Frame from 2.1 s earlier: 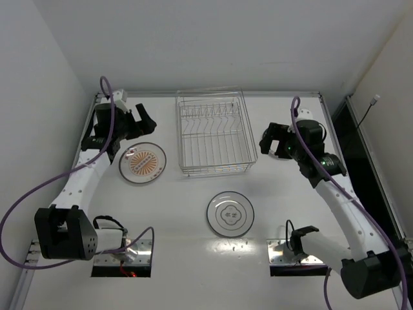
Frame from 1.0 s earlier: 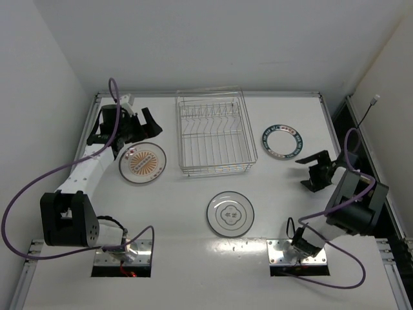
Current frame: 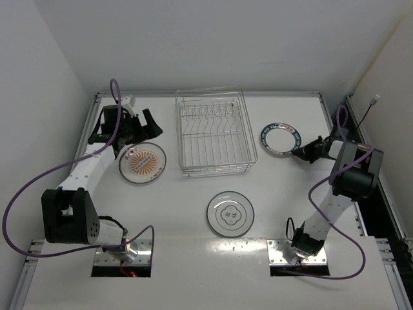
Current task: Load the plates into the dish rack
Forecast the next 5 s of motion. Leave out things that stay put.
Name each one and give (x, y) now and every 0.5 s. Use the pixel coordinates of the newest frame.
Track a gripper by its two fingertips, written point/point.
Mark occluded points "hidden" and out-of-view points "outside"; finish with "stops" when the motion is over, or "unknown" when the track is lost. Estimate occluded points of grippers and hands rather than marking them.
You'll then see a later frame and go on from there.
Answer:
green-rimmed plate: (281, 139) (293, 109) (257, 96) (249, 105) (247, 100) (244, 102) (241, 109) (236, 112) stops
robot's left gripper: (143, 136)/(161, 131) (143, 136)/(162, 131) (144, 137)/(162, 132) (144, 138)/(162, 133) (144, 139)/(162, 134) (144, 138)/(162, 134) (144, 137)/(162, 133) (145, 138)/(163, 133) (145, 139)/(163, 134) (146, 144)/(164, 139) (146, 142)/(164, 137)
robot's right gripper: (294, 152)/(294, 152) (307, 117)/(307, 117) (272, 97)/(272, 97) (262, 100)/(262, 100) (259, 92)/(259, 92) (256, 97)/(256, 97) (251, 103)/(251, 103) (242, 112)/(249, 111) (256, 151)/(276, 151) (243, 196)/(259, 199) (243, 207)/(253, 214)

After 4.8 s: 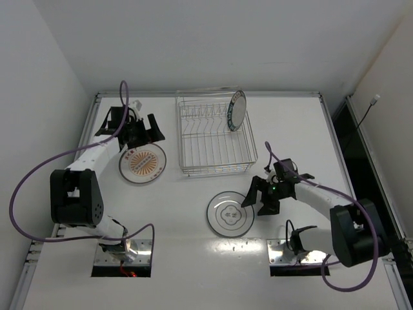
white plate with black line pattern: (230, 214) (227, 213) (228, 208) (238, 179) (245, 116) (235, 98) (232, 98) (235, 97) (232, 111) stops
robot's left gripper: (146, 143)/(164, 138) (146, 143)/(164, 138) (146, 144)/(164, 139) (146, 144)/(164, 138) (146, 144)/(164, 138) (147, 145)/(165, 140) (148, 145)/(165, 140) (148, 145)/(166, 140) (148, 145)/(166, 140) (140, 142)/(159, 136) (134, 144)/(154, 138)
robot's right gripper: (242, 206)/(256, 214) (246, 210)/(248, 211) (248, 207)/(248, 207) (259, 178)/(259, 178) (265, 121)/(265, 121) (248, 96)/(248, 96) (243, 96)/(243, 96) (247, 94)/(247, 94) (238, 107)/(238, 107) (228, 112)/(243, 110) (237, 106)/(261, 103)

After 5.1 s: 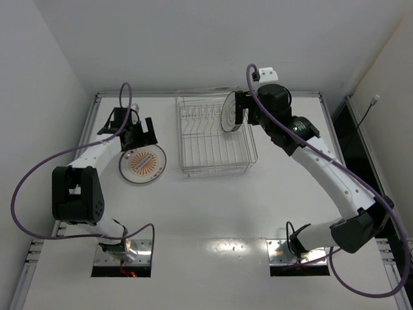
orange sunburst plate: (143, 163) (143, 163) (140, 162) (133, 160) (125, 160) (120, 159) (137, 134) (166, 107) (203, 99) (214, 105) (218, 101)
robot's left gripper: (137, 146)/(157, 142) (152, 160)/(172, 162) (156, 162)/(163, 162) (154, 160)/(156, 161) (146, 161)/(147, 161) (140, 157)/(140, 157) (151, 132)/(151, 132) (176, 81)/(176, 81) (212, 92)/(212, 92) (223, 97)/(223, 97) (226, 93)/(226, 93)
robot's right gripper: (238, 110)/(261, 107) (236, 119)/(259, 116) (236, 119)/(259, 116) (236, 120)/(259, 116) (236, 120)/(259, 117) (237, 125)/(260, 121) (239, 125)/(262, 122) (245, 138)/(267, 136) (253, 142)/(277, 141) (255, 148)/(278, 147) (252, 149)/(276, 148)

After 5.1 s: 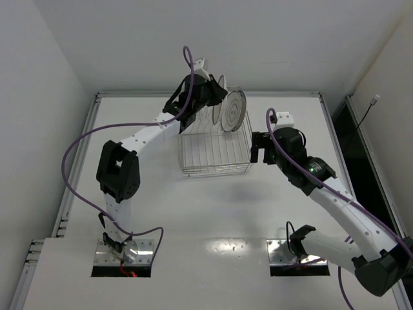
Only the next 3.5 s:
orange sunburst plate: (219, 100) (233, 106) (232, 103) (230, 100) (226, 103) (224, 111) stops
robot's left gripper: (227, 92)/(227, 92) (234, 95)/(234, 95) (233, 95)/(233, 95) (232, 90)/(232, 90) (230, 89)/(230, 89) (229, 102)/(229, 102) (221, 102)/(240, 96) (221, 87)/(241, 84)
robot's right gripper: (252, 149)/(275, 148) (252, 150)/(275, 148) (252, 151)/(275, 149) (252, 152)/(275, 149) (252, 152)/(275, 149) (252, 154)/(275, 151) (252, 149)/(277, 147) (260, 145)/(286, 146)

